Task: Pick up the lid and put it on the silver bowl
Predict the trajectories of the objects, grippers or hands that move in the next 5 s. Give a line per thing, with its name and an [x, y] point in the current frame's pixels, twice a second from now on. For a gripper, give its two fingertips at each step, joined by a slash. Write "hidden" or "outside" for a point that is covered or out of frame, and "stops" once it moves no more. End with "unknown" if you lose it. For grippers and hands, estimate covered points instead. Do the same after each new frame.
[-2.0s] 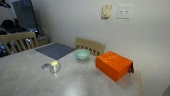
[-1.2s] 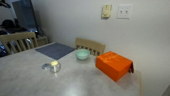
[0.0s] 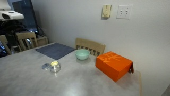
round silver lid: [46, 66] [46, 66] [46, 66] [46, 66] [46, 66] [46, 66] [46, 66] [46, 66] [46, 66] [45, 65] [41, 64]
gripper: [18, 50]/[18, 45] [21, 54]/[20, 48] [32, 59]/[31, 53] [38, 62]/[37, 56] [38, 64]/[37, 58] [38, 68]/[38, 63] [43, 68]/[43, 63] [46, 70]/[45, 65] [47, 69]/[47, 64] [47, 68]/[47, 64] [37, 70]/[37, 67]

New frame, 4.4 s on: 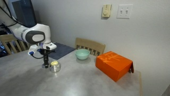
round silver lid: [46, 66] [42, 64] [37, 63] [38, 57] [36, 55] [34, 55] [37, 52] [41, 48] [45, 50] [50, 52] [52, 55]
gripper: [47, 68]/[47, 64] [40, 70]/[40, 67] [35, 67]/[34, 65] [41, 57]/[38, 57] [39, 55]/[37, 55] [37, 56]/[33, 55] [40, 52]/[37, 50] [44, 49]/[42, 47] [47, 52]/[45, 49] [52, 54]/[51, 50] [53, 60]/[52, 55]

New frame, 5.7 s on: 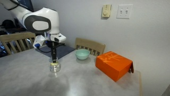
round silver lid: [53, 60] [55, 61] [55, 62] [55, 62] [55, 62] [55, 63] [55, 63] [54, 62] [52, 63] [50, 62] [50, 62]
gripper: [55, 63]/[54, 58] [56, 64]/[56, 59] [57, 65]/[56, 60] [57, 65]/[56, 60] [56, 65]/[56, 60] [56, 65]/[56, 61] [56, 65]/[56, 60] [55, 65]/[56, 60] [52, 66]/[54, 61] [49, 65]/[51, 60] [49, 65]/[52, 60]

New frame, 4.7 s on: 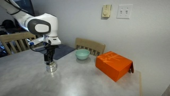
gripper: [49, 65]/[51, 60] [50, 64]/[52, 60] [51, 65]/[53, 61] [51, 65]/[54, 60] [52, 64]/[54, 60] [49, 64]/[51, 59] [47, 62]/[49, 57] [47, 64]/[50, 59] [47, 65]/[50, 60] [48, 64]/[51, 59] [48, 64]/[50, 59]

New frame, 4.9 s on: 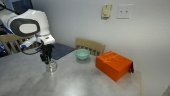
round silver lid: [48, 61] [49, 62] [50, 62] [51, 63] [51, 62] [51, 62] [51, 62] [51, 62] stops

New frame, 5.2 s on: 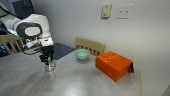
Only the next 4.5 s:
round silver lid: [49, 62] [50, 61] [49, 61] [48, 61] [47, 62] [46, 62] [45, 62] [44, 63] [45, 63] [46, 62]
gripper: [48, 65]/[52, 60] [49, 64]/[52, 59] [49, 64]/[52, 59] [49, 64]/[51, 58] [46, 65]/[50, 59] [45, 65]/[49, 60] [44, 65]/[48, 59] [42, 67]/[46, 61] [42, 67]/[47, 61] [44, 65]/[48, 59]

